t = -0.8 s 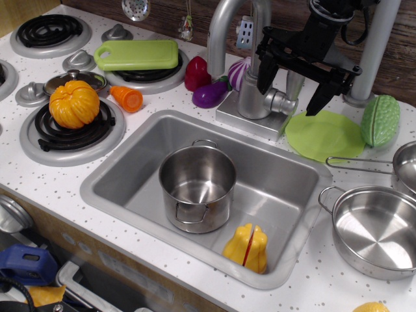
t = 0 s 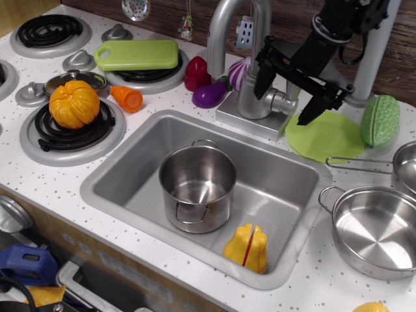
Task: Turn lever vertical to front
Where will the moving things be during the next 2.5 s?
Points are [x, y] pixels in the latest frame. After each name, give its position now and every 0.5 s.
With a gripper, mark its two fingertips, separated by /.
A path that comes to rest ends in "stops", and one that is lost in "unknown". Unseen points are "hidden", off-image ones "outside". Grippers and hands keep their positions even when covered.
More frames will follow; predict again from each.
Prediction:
silver faucet lever: [294, 86] [294, 86] [294, 86] [292, 89] [285, 101] [280, 116]
black robot gripper: [258, 99]/[300, 124] [275, 76]/[316, 102] [283, 71]/[316, 93] [279, 81]/[302, 94] [270, 98]/[293, 111] [261, 122]/[283, 132]

